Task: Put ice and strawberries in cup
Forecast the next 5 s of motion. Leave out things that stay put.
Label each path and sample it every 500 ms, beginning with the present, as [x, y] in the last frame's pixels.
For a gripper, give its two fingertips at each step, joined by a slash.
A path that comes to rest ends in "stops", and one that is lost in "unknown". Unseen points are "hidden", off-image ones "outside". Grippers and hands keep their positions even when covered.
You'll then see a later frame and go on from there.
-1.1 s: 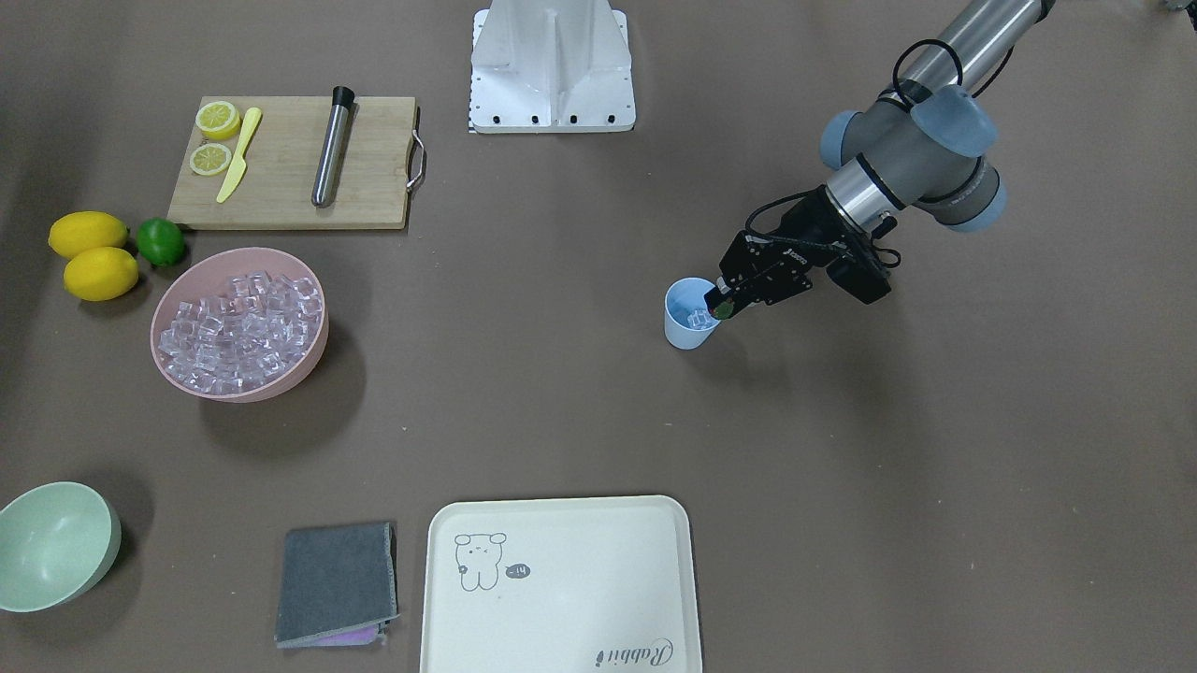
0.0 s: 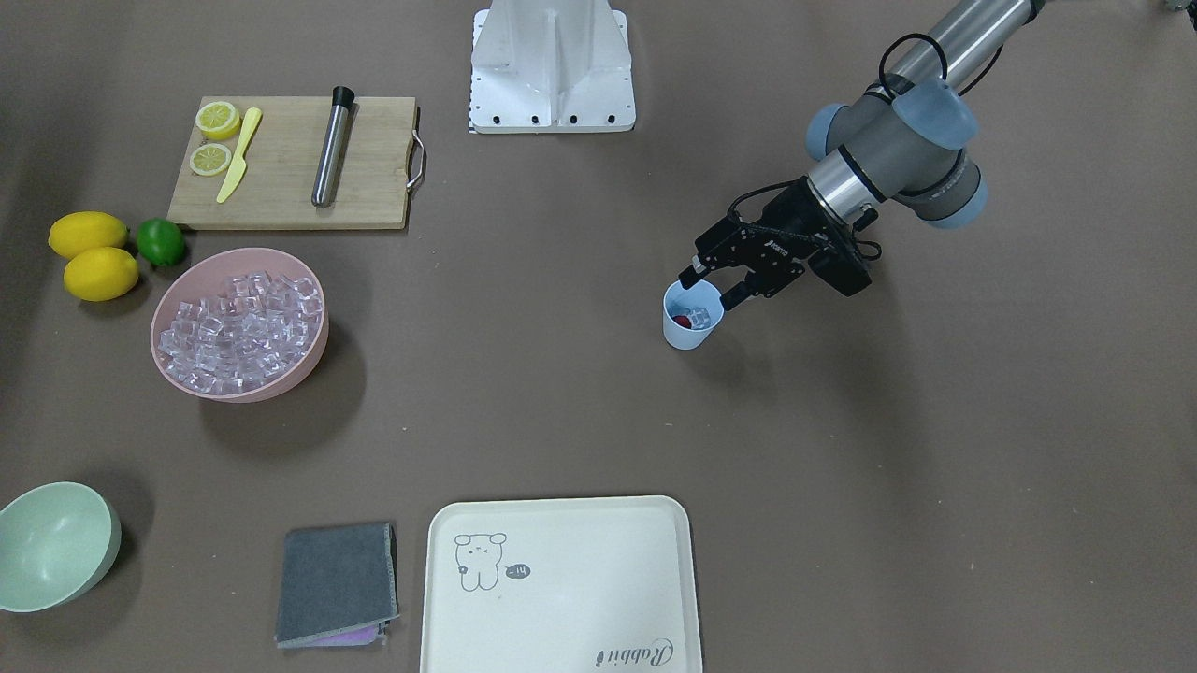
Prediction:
robot's left gripper: [723, 306]/[679, 282] [796, 319]/[752, 299] [1017, 316]/[967, 292] outside/[1130, 291] outside outside outside outside outside outside outside

